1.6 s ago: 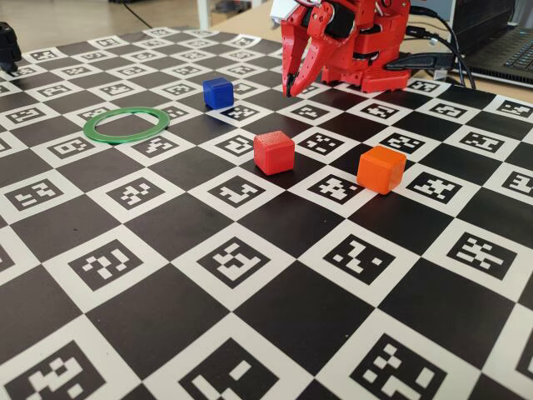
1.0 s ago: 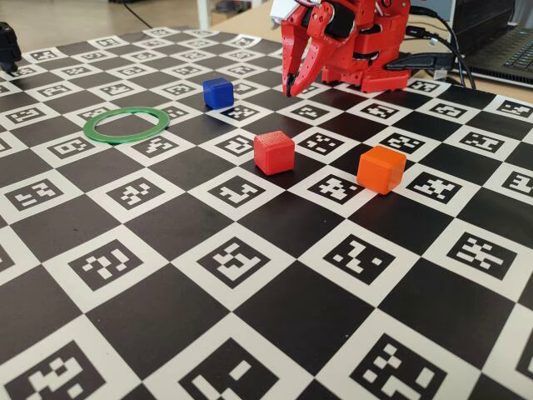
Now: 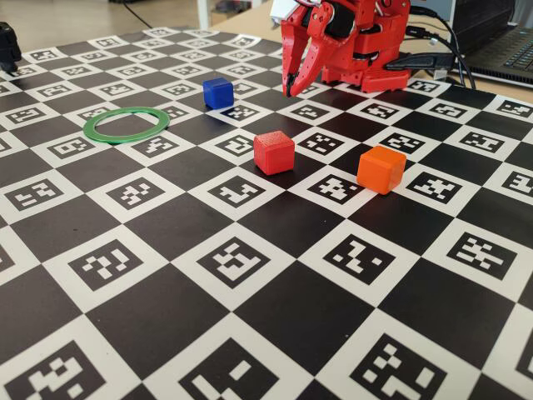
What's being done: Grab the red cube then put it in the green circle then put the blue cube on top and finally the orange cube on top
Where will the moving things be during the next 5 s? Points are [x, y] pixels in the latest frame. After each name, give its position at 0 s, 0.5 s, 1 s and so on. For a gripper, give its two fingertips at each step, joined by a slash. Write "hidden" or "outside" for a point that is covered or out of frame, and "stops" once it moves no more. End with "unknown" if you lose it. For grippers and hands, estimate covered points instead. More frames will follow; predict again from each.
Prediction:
red robot gripper: [286, 95]/[291, 96] [286, 95]/[291, 96] [286, 95]/[291, 96] [286, 89]/[291, 90] [288, 80]/[293, 80] outside outside outside outside outside [236, 160]/[301, 148]

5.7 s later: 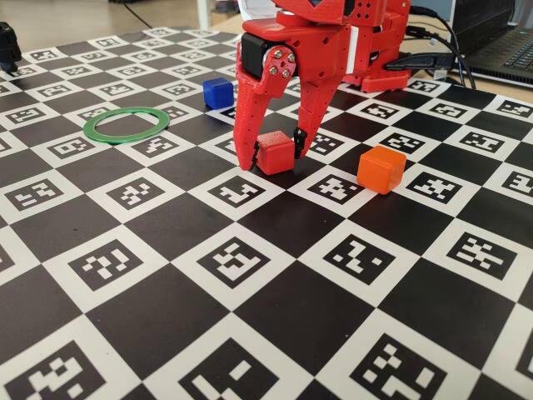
red cube: [274, 152] [276, 152] [270, 124] [234, 42] [194, 35] [156, 49] [125, 65] [125, 84] [125, 103] [126, 109] [127, 111]
red robot gripper: [248, 169]/[299, 157] [254, 171]/[295, 157] [249, 144]/[288, 130] [212, 59]/[250, 51] [174, 51]/[211, 43] [137, 65]/[173, 57] [107, 80]/[143, 71] [107, 98]/[143, 90] [107, 117]/[142, 108] [109, 123]/[144, 114] [111, 126]/[145, 116]

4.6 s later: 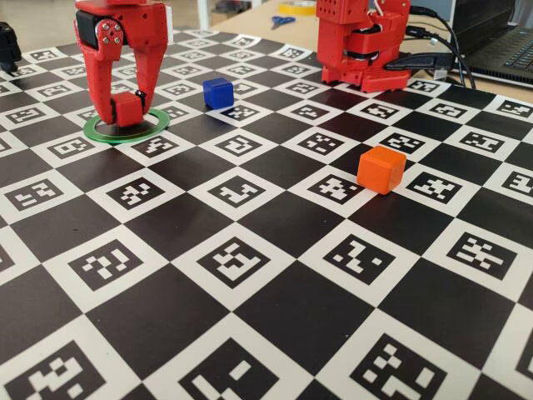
red robot gripper: [110, 123]/[144, 114] [111, 127]/[146, 117] [102, 128]/[147, 117] [87, 130]/[149, 119] [85, 83]/[152, 79] [83, 55]/[154, 55] outside outside [186, 70]/[242, 64] [184, 79]/[238, 75] [183, 95]/[236, 91]

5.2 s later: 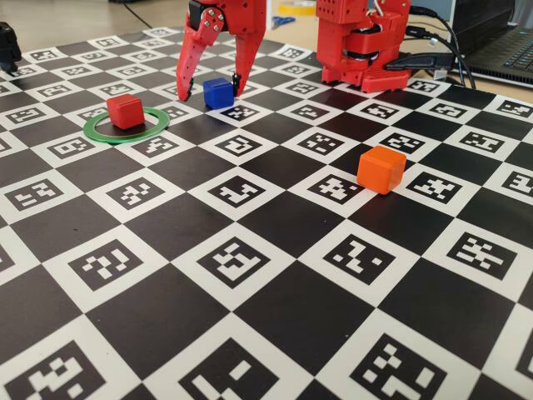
blue cube: [218, 93] [218, 93] [221, 91] [220, 73] [190, 20] [152, 3] [126, 29] [116, 61] [110, 73] [118, 82] [122, 86]
red robot gripper: [184, 101]/[236, 97] [200, 105]/[237, 98] [205, 103]/[236, 97] [204, 85]/[236, 78] [172, 32]/[207, 28] [132, 14]/[169, 11] [105, 42]/[144, 37] [95, 75]/[133, 69] [89, 87]/[127, 80] [98, 96]/[135, 89] [103, 100]/[140, 92]

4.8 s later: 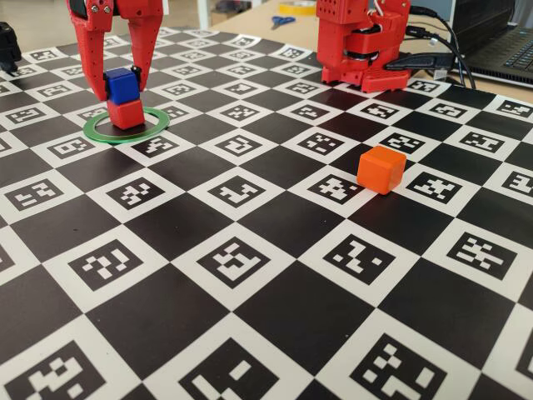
red robot gripper: [103, 100]/[140, 92] [103, 101]/[141, 92] [75, 100]/[144, 90] [63, 79]/[142, 75] outside outside outside [368, 33]/[404, 25] [396, 101]/[432, 80] [378, 140]/[416, 118] [372, 162]/[410, 137]

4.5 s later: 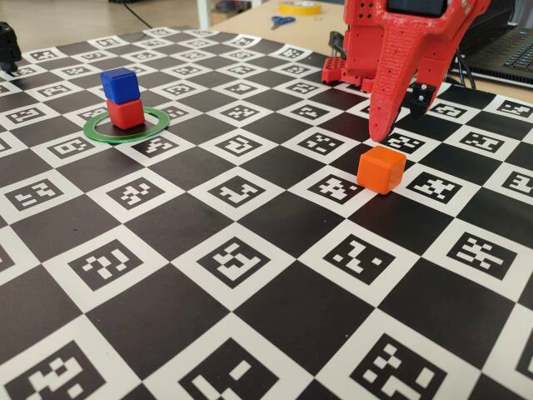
orange cube: [381, 169] [381, 169] [381, 169] [382, 169] [384, 168] [353, 131] [311, 81] [246, 32] [185, 5] [133, 12] [121, 26]
red robot gripper: [378, 140]/[416, 118] [372, 162]/[410, 137] [366, 184]/[404, 155] [362, 200]/[399, 170] [368, 194]/[398, 170] [335, 154]/[370, 132] [291, 103]/[329, 83] [226, 52]/[263, 40] [162, 12]/[203, 6] [110, 26]/[151, 21] [99, 41]/[139, 37]

